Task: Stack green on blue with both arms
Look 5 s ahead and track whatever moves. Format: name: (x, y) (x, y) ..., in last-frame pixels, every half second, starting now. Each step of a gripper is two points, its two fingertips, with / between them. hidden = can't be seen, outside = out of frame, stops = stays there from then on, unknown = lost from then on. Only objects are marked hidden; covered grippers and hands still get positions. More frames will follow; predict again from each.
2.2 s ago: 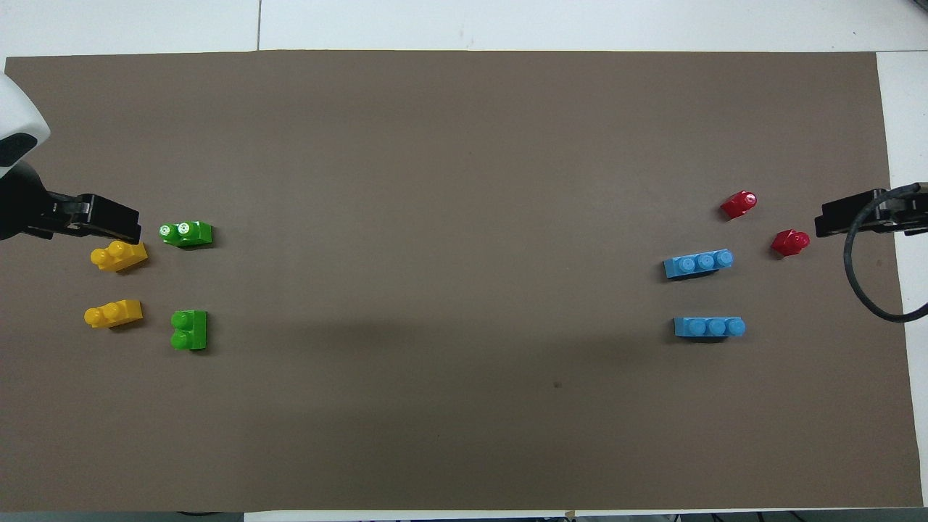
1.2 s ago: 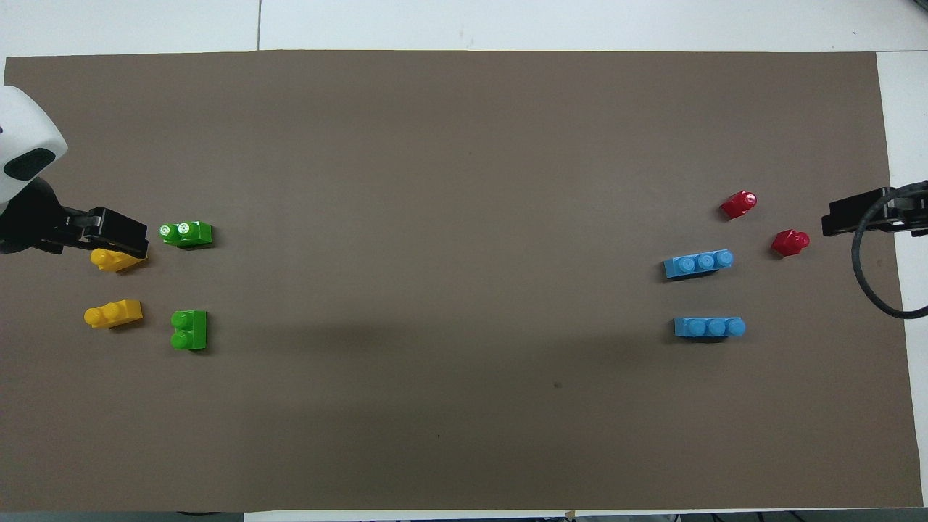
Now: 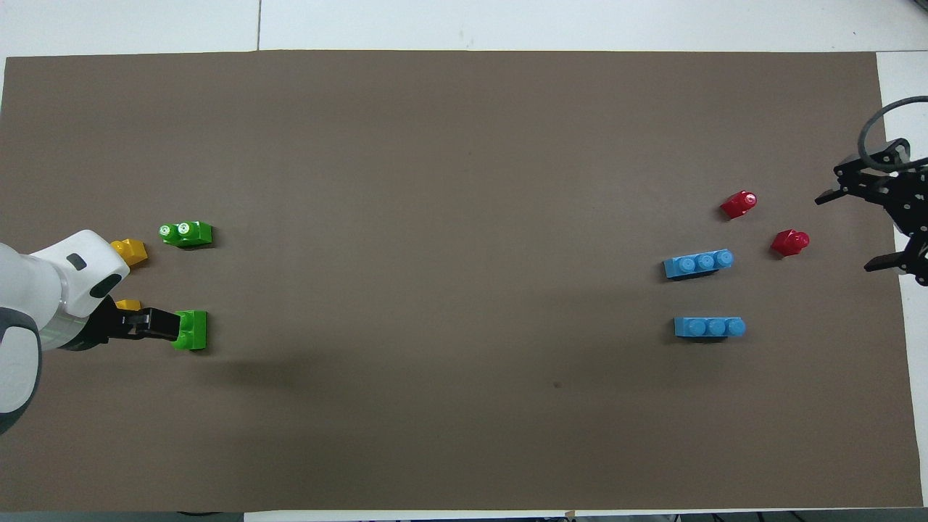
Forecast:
green brick: (190, 331) (190, 331) (190, 331) (190, 331) (190, 331) (189, 330) (182, 320) (183, 312) (191, 315) (210, 306) (221, 302)
long blue brick: (697, 264) (697, 264) (697, 264) (697, 264) (697, 264) (697, 264) (697, 264) (697, 264) (697, 264) (697, 262) (681, 233)
robot's left gripper: (167, 330)/(103, 334) (184, 343)/(123, 347) (186, 328)/(128, 337) (205, 318)/(151, 325) (207, 318)/(158, 325) (195, 322)/(176, 324) (187, 308)/(167, 312) (191, 297)/(171, 306) (199, 298)/(181, 309) (216, 286)/(199, 301) (222, 283)/(206, 298)
robot's right gripper: (876, 263)/(824, 204) (820, 266)/(789, 202) (792, 271)/(774, 212) (765, 279)/(750, 224) (746, 275)/(732, 222) (735, 282)/(718, 232) (728, 283)/(711, 235) (722, 281)/(708, 237) (716, 273)/(706, 238) (712, 269)/(705, 244) (705, 255)/(701, 236)

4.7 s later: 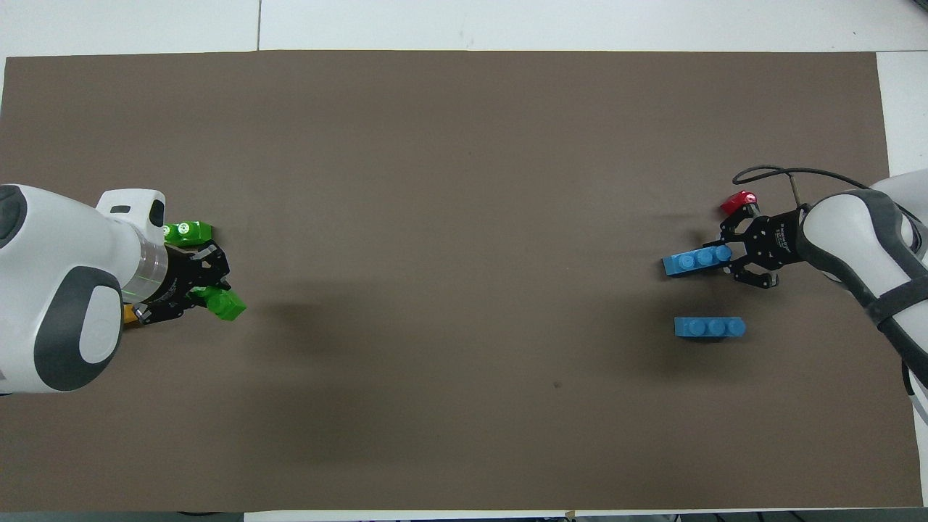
green brick: (219, 302) (222, 302) (251, 290) (278, 278) (300, 266) (356, 262) (398, 268) (425, 283) (436, 297) stops
long blue brick: (697, 261) (673, 219) (564, 240) (468, 259) (455, 270) (451, 282) (449, 289) stops
robot's left gripper: (221, 284)/(205, 298) (223, 283)/(207, 298) (252, 271)/(239, 289) (273, 262)/(266, 284) (305, 252)/(304, 275) (352, 248)/(353, 270) (393, 258)/(392, 279) (424, 272)/(422, 292) (430, 286)/(428, 307) stops
robot's right gripper: (710, 265)/(705, 247) (694, 238)/(692, 219) (584, 231)/(583, 211) (486, 271)/(488, 251) (468, 283)/(471, 263) (461, 295)/(463, 276) (465, 298)/(466, 280) stops

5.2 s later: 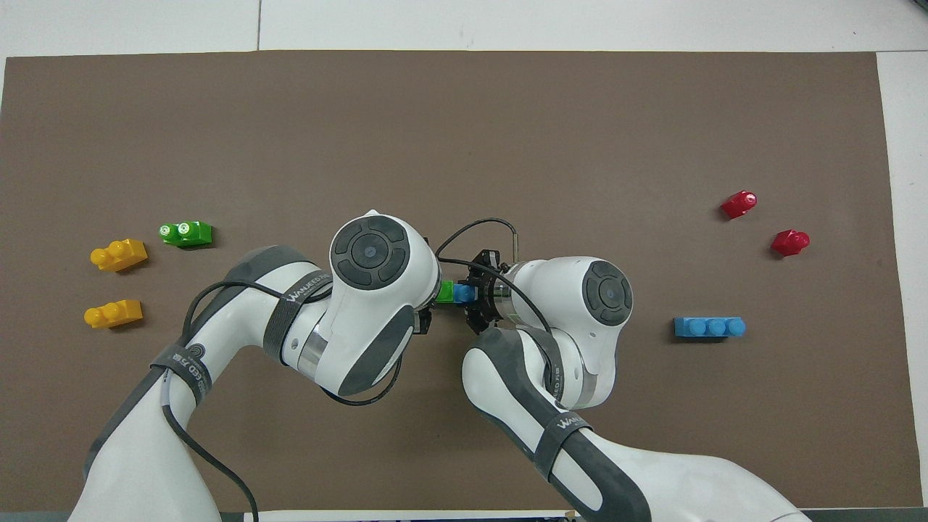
robot's left gripper: (425, 280)/(425, 300) (428, 281)/(429, 301) (428, 282)/(429, 301) (428, 281)/(428, 304) (415, 258)/(416, 313) (352, 240)/(335, 299) (250, 237)/(209, 291) (168, 250)/(105, 294) (112, 270)/(34, 298) (129, 271)/(51, 296) (150, 245)/(73, 258)
robot's right gripper: (462, 303)/(462, 284) (462, 303)/(462, 284) (462, 303)/(462, 284) (462, 303)/(462, 284) (462, 303)/(462, 284) (468, 313)/(470, 266) (489, 299)/(492, 247) (539, 275)/(542, 219) (611, 246)/(602, 184) (682, 236)/(649, 177) (774, 233)/(716, 193)

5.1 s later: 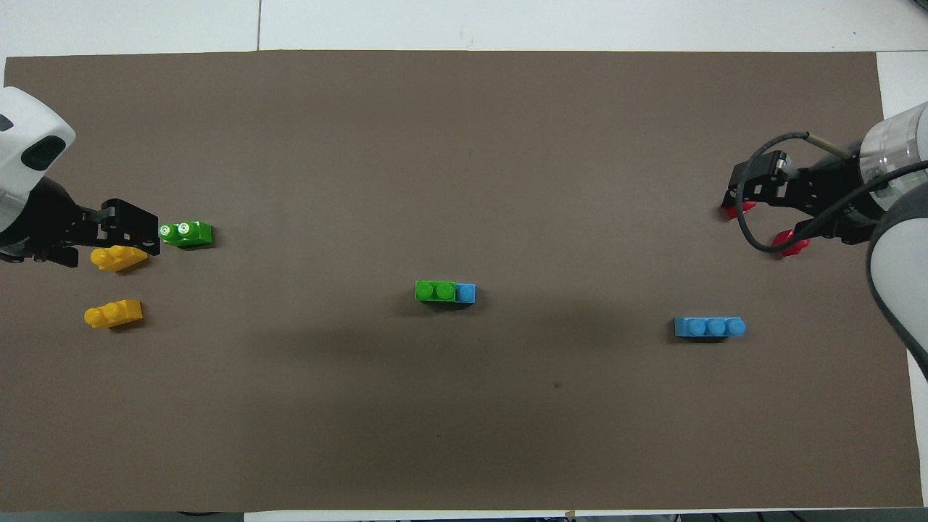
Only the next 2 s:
robot's right gripper: (786, 232)/(724, 197) (830, 227)/(757, 222) (855, 232)/(777, 229) stops

